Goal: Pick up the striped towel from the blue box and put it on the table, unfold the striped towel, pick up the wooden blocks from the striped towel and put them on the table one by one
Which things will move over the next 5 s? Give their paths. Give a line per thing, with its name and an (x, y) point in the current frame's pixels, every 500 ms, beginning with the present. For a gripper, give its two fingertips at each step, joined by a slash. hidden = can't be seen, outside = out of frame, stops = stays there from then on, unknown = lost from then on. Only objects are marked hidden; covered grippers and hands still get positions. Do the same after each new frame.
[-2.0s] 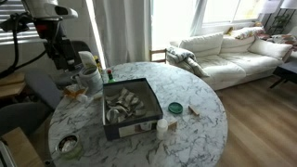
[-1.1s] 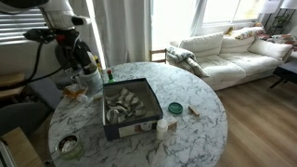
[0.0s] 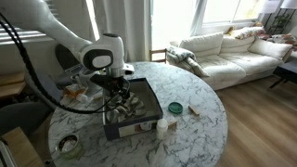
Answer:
striped towel: (125, 106) (125, 106) (125, 106) (125, 107) (125, 106) (125, 103) (122, 95) (110, 85) (90, 92) (70, 100) (68, 111)
gripper: (124, 103)/(113, 97) (129, 102)/(118, 96) (128, 105)/(119, 100) (127, 104)/(123, 101) (128, 102)/(123, 100) (128, 93)/(122, 91) (124, 84)/(118, 82) (110, 68)/(104, 66) (71, 66)/(65, 61) (64, 85)/(59, 81) (75, 103)/(70, 99)

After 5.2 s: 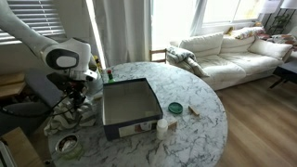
gripper: (76, 108)/(72, 105) (81, 114)/(77, 109) (73, 110)/(73, 101) (73, 109)/(73, 100) (68, 107)/(74, 98) (61, 112)/(69, 101) (65, 111)/(71, 104) (68, 109)/(68, 108) (68, 103)/(68, 102) (79, 92)/(79, 92) (92, 91)/(92, 91)

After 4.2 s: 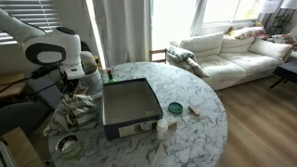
gripper: (71, 97)/(72, 97) (84, 92)/(84, 91) (93, 92)/(94, 89) (80, 96)/(81, 88) (66, 102)/(63, 93) (68, 111)/(63, 102) (75, 114)/(69, 107) (78, 115)/(74, 109) (79, 113)/(77, 110) stops

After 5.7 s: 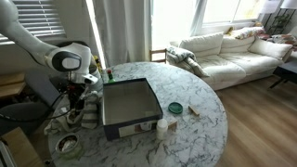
gripper: (77, 115)/(72, 109) (75, 115)/(71, 111) (76, 116)/(70, 109) (76, 116)/(72, 111) (76, 116)/(74, 113) (80, 111)/(78, 109) (81, 110)/(78, 107) (79, 109)/(79, 108) (80, 111)/(77, 107) (80, 114)/(75, 107) (79, 113)/(77, 110)

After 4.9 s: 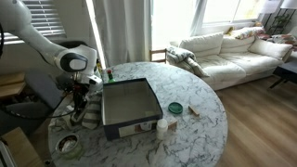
wooden block: (79, 112) (79, 112) (80, 110) (81, 102) (70, 104) (65, 116) (71, 125) (81, 126) (91, 128) (94, 134) (93, 136)
gripper: (79, 113)/(76, 110) (80, 111)/(78, 108) (80, 111)/(79, 109) (78, 104)/(77, 103) (60, 104)/(59, 103) (55, 121)/(53, 119) (63, 126)/(60, 125) (74, 127)/(71, 126) (86, 130)/(83, 129) (89, 137)/(86, 136) (85, 127)/(73, 123)

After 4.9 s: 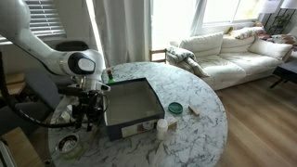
gripper: (89, 131)/(79, 129) (69, 114)/(58, 106) (73, 113)/(64, 103) (79, 115)/(71, 105) (77, 112)/(70, 102) (81, 111)/(74, 102) (83, 114)/(75, 106) (85, 114)/(78, 106) (87, 114)/(80, 107) (88, 112)/(84, 107) (89, 110)/(86, 107)

